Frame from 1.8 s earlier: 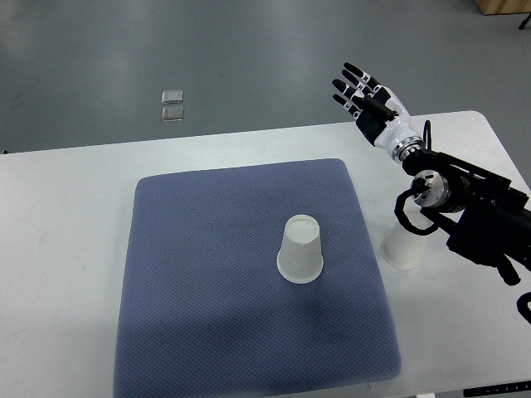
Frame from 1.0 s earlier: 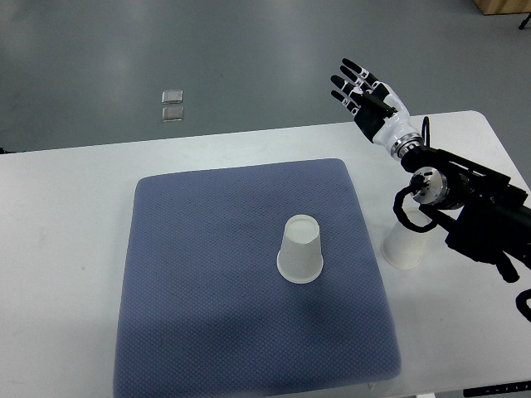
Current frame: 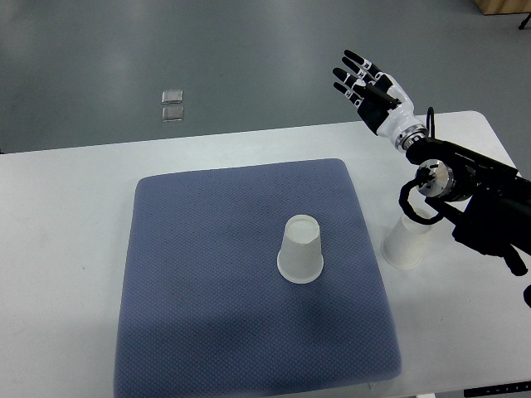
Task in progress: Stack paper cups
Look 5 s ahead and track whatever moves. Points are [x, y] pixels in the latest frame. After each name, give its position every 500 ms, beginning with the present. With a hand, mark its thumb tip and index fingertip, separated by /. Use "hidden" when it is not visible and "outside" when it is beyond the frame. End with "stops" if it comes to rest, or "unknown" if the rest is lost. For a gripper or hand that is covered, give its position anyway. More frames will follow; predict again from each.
white paper cup: [407, 240] [407, 240] [407, 240] [407, 240] [407, 240] [406, 239] [405, 237] [404, 235] [401, 209] [377, 178] [335, 156]
five-fingered robot hand: [353, 87]/[345, 51] [352, 81]/[351, 39] [406, 195]/[369, 161] [411, 213]/[375, 183] [417, 230]/[380, 205] [420, 244]/[384, 223] [414, 243]/[384, 224] [409, 242]/[384, 225] [405, 216]/[381, 201] [382, 186]/[355, 172] [342, 164]/[312, 150]

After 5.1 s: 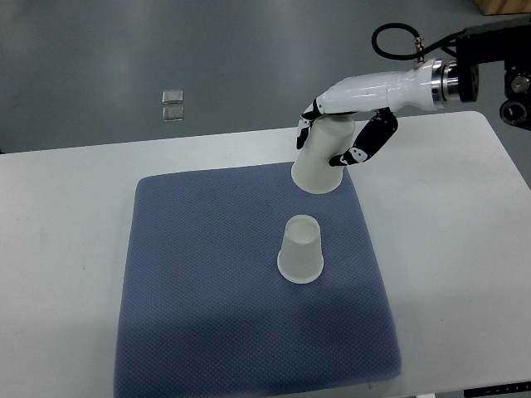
white paper cup: [322, 154] [300, 190] [307, 204] [312, 208] [313, 212] [312, 220] [304, 226] [299, 233] [296, 240] stops
five-fingered robot hand: [329, 163]/[299, 148] [308, 198]/[276, 185] [314, 211]/[283, 198] [319, 215]/[288, 202] [320, 218]/[290, 205] [320, 226]/[291, 213] [319, 233]/[284, 215] [319, 209]/[281, 184] [319, 178]/[280, 146] [336, 95]/[321, 53] [385, 52]/[378, 14]

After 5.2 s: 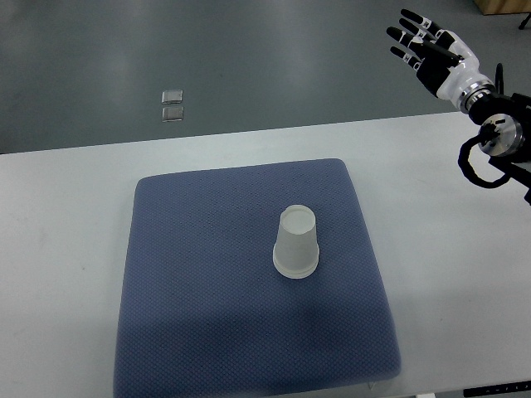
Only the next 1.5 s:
five-fingered robot hand: [412, 46]/[402, 12] [412, 55]/[406, 27] [395, 74]/[388, 48] [384, 85]/[377, 60]

